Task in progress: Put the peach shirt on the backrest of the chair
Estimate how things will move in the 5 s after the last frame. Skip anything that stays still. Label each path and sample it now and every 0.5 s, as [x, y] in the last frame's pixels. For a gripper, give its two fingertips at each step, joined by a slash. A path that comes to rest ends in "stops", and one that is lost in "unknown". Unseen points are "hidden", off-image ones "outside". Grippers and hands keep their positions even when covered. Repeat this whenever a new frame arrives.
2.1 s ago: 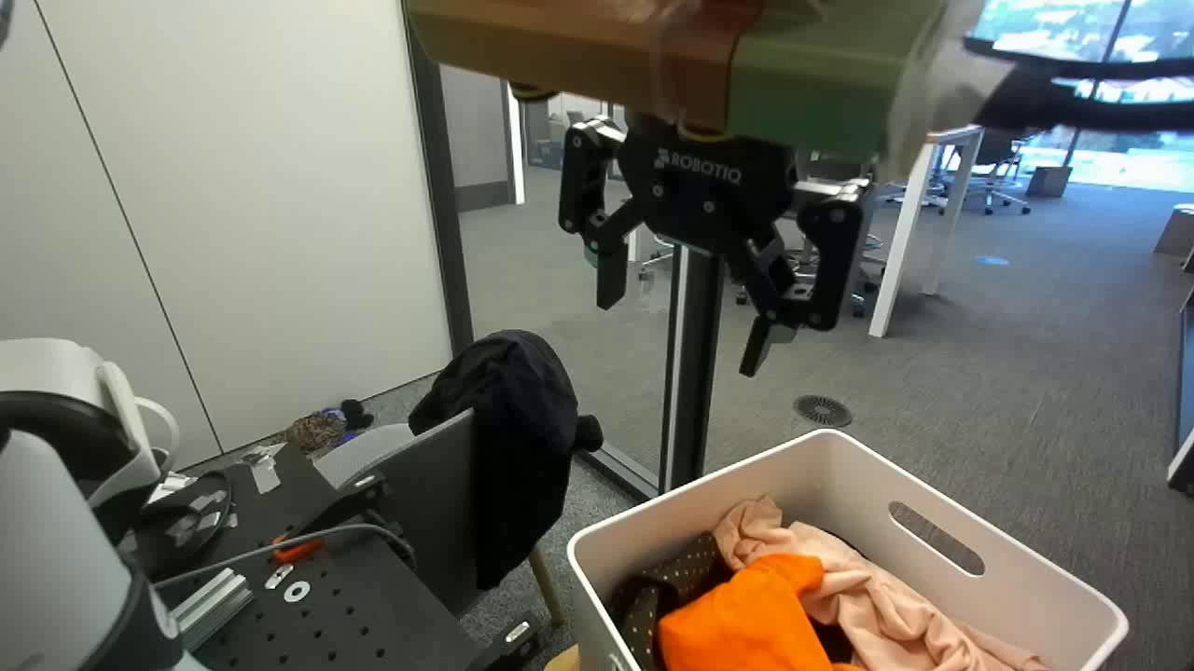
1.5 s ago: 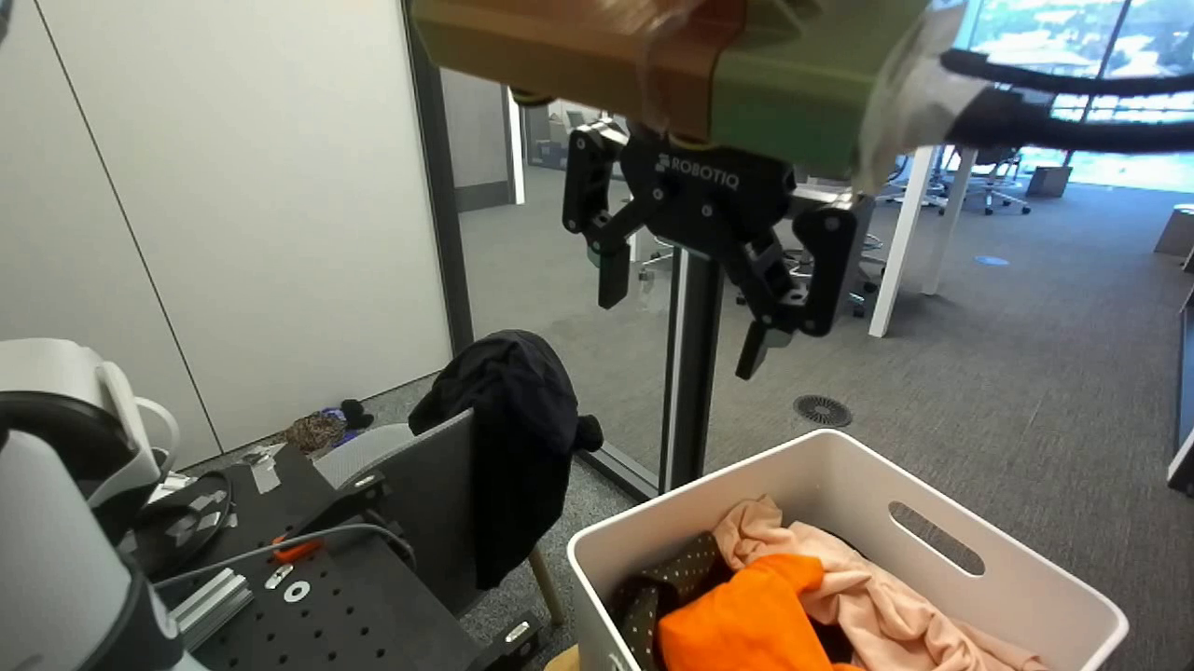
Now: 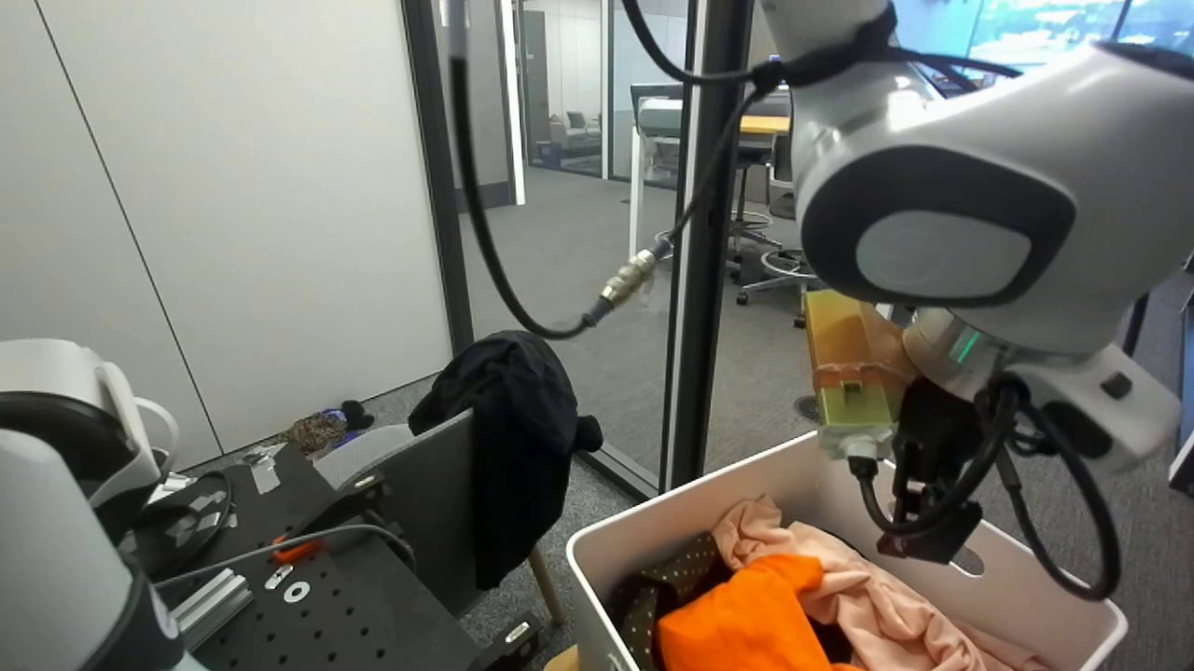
peach shirt: [869, 600] [869, 600] [872, 600] [881, 598] [886, 596] [887, 596] [889, 595] [889, 581] [888, 559] [849, 489] [784, 388]
orange cloth: [750, 628] [750, 628] [753, 628] [765, 626] [770, 624] [773, 624] [778, 626] [785, 625] [795, 622] stops
gripper: [892, 552]/[871, 465] [918, 655]/[918, 569] outside/[949, 610] outside/[957, 621] outside/[962, 619] outside/[963, 625] outside/[956, 649] [942, 651]/[944, 638] [917, 563]/[914, 551] [877, 457]/[872, 446] [827, 326]/[820, 319]

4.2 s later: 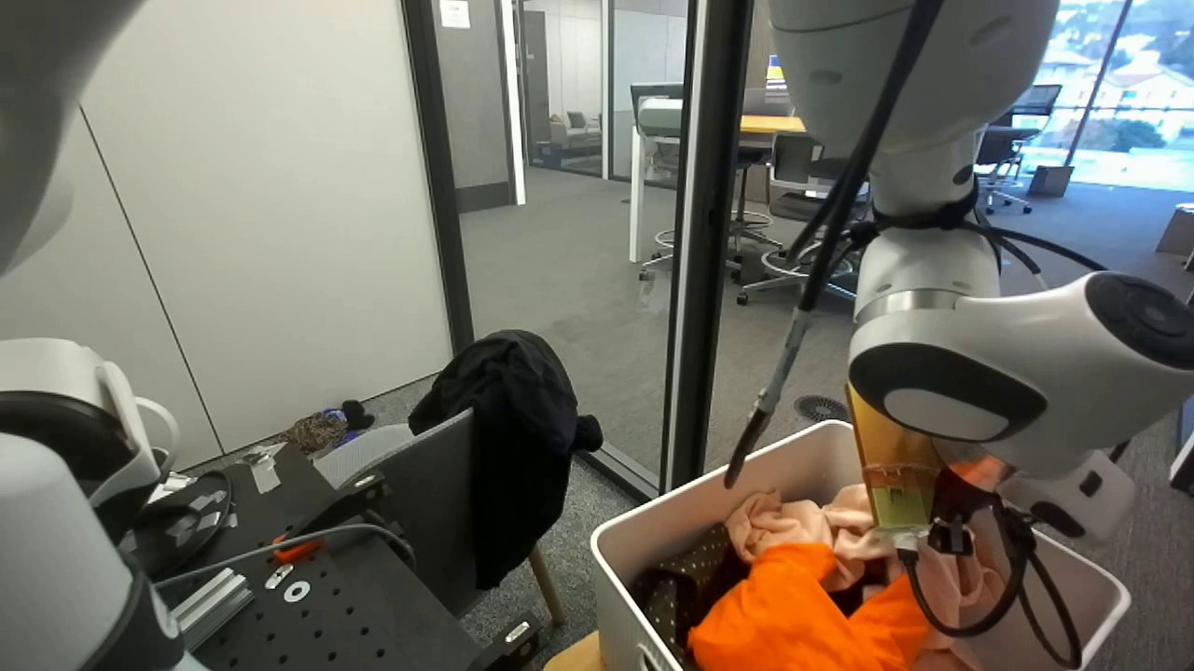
peach shirt: [888, 550] [823, 449] [757, 347] [693, 275] [630, 316] [567, 357] [523, 350] [484, 331] [450, 321] [457, 371] [457, 403]
gripper: [900, 523]/[897, 511] [858, 408]/[852, 398] [798, 268]/[791, 262] [691, 163]/[683, 159] [608, 189]/[599, 185] [557, 256]/[548, 254] [513, 241]/[505, 238] [461, 206]/[452, 203] [429, 218]/[421, 215] [441, 277]/[433, 275] [456, 320]/[448, 318]

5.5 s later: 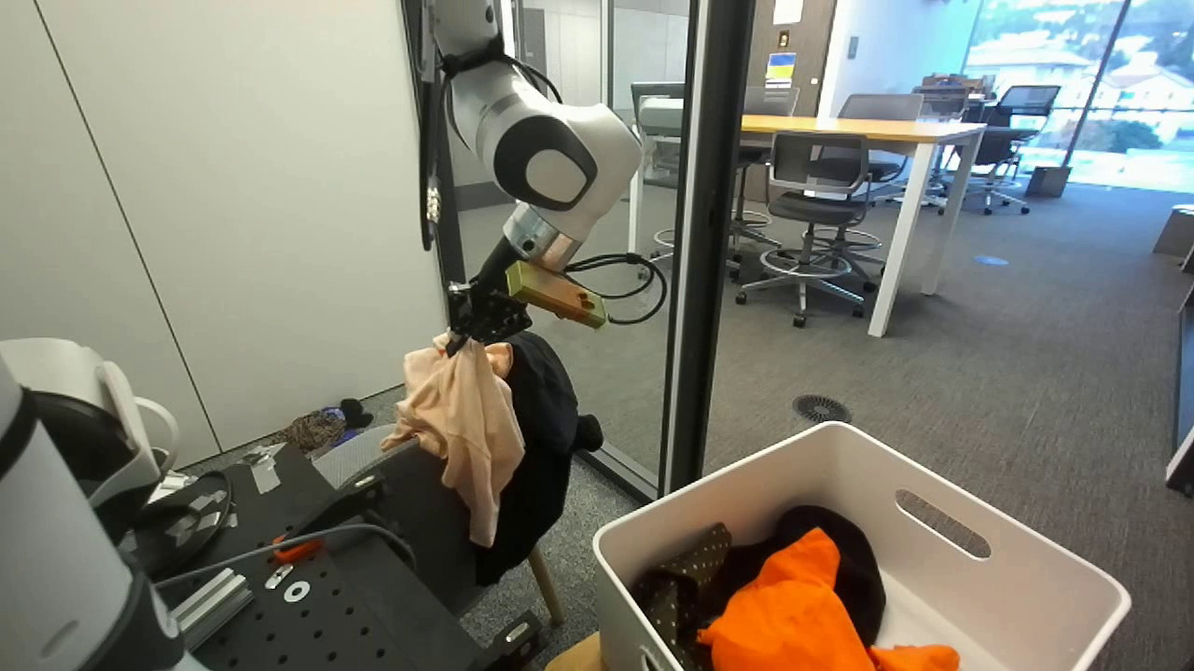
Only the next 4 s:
gripper: [458, 358]/[451, 356] [461, 401]/[454, 400] [459, 398]/[452, 397] [475, 396]/[453, 392] [530, 381]/[478, 371] [610, 371]/[545, 360] [643, 329]/[563, 311] [604, 232]/[525, 213] [504, 125]/[443, 128]

